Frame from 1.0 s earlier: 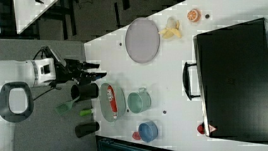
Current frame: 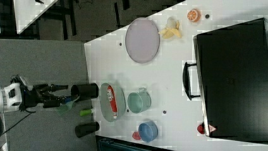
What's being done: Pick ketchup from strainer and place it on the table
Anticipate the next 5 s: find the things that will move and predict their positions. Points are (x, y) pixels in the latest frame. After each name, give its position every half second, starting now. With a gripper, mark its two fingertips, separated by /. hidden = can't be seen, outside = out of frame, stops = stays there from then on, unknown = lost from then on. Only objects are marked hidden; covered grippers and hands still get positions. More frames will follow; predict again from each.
red plush ketchup bottle: (112, 101) (112, 101) (112, 101) (112, 101) (112, 101) (112, 101) (111, 101) (105, 95) (98, 86) (101, 78) (144, 74)
black robot gripper: (68, 87)/(73, 98) (80, 92)/(85, 100) (91, 97)/(97, 101) (102, 103)/(108, 103) (105, 100)/(111, 100) (107, 97)/(113, 97) (108, 97)/(113, 97) (102, 91)/(107, 91) (95, 81)/(100, 82) (98, 73)/(104, 73) (143, 69)/(149, 70)

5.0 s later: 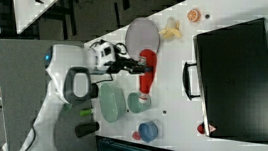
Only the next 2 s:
red plush ketchup bottle: (147, 74) (155, 83) (157, 85) (158, 86) (158, 87)
black robot gripper: (146, 68)/(152, 69) (154, 78)/(160, 79) (152, 79)/(158, 79) (150, 78)/(156, 78) (148, 78)/(155, 77)

